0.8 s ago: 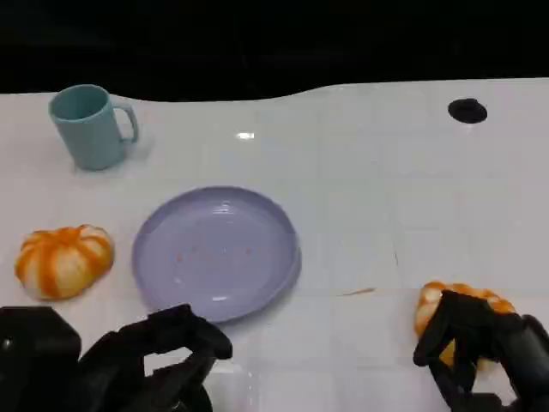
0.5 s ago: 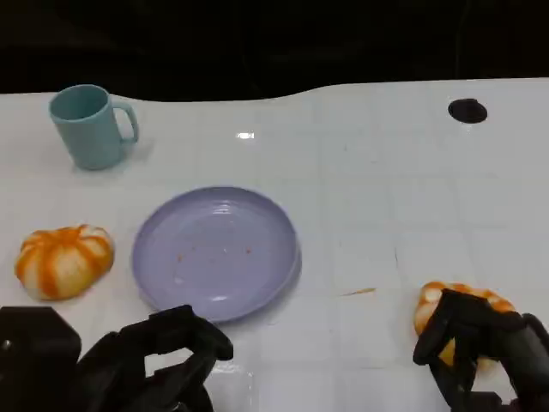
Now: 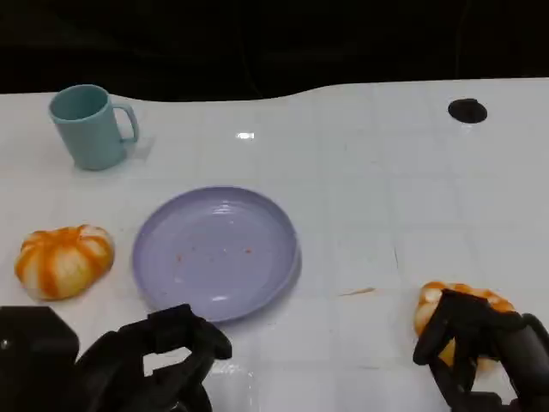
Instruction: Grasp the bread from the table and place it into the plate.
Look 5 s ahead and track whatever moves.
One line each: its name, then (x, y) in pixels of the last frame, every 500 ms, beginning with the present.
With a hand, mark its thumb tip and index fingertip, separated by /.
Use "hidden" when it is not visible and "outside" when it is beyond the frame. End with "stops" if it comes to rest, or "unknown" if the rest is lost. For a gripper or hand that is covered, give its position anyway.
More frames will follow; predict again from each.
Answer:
orange striped bread roll: (465, 326) (465, 326) (465, 326) (465, 326) (465, 326) (463, 323) (451, 305) (456, 295) (451, 281) (409, 255) (353, 234)
left black robot hand: (209, 353)/(227, 354) (210, 353)/(228, 355) (210, 353)/(228, 355) (209, 350)/(227, 352) (211, 348)/(229, 351) (215, 348)/(233, 351) (219, 347)/(237, 349) (220, 346)/(238, 348) (222, 345)/(239, 348) (223, 347)/(241, 349) (225, 348)/(243, 350)
right black robot hand: (431, 360)/(418, 360) (436, 357)/(412, 335) (459, 364)/(423, 306) (474, 376)/(433, 290) (471, 375)/(436, 290) (463, 363)/(436, 291) (448, 339)/(425, 272) (449, 328)/(433, 270) (442, 314)/(431, 264) (404, 294)/(393, 242) (353, 275)/(340, 222)

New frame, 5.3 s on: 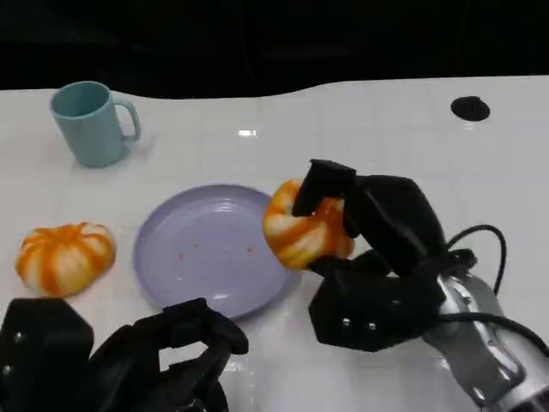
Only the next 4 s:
orange striped bread roll: (308, 225) (285, 232) (235, 242) (209, 258) (197, 270) stops
left black robot hand: (227, 348)/(244, 350) (233, 357)/(251, 360) (240, 354)/(258, 358) (241, 357)/(259, 360) (241, 356)/(259, 358) (238, 354)/(256, 356) (235, 353)/(252, 356) (230, 354)/(248, 357) (224, 354)/(241, 356)
right black robot hand: (311, 265)/(295, 214) (287, 270)/(271, 218) (248, 271)/(229, 215) (245, 260)/(227, 198) (262, 270)/(242, 206) (321, 298)/(297, 259) (394, 331)/(369, 330) (437, 365)/(418, 374) (447, 367)/(428, 374)

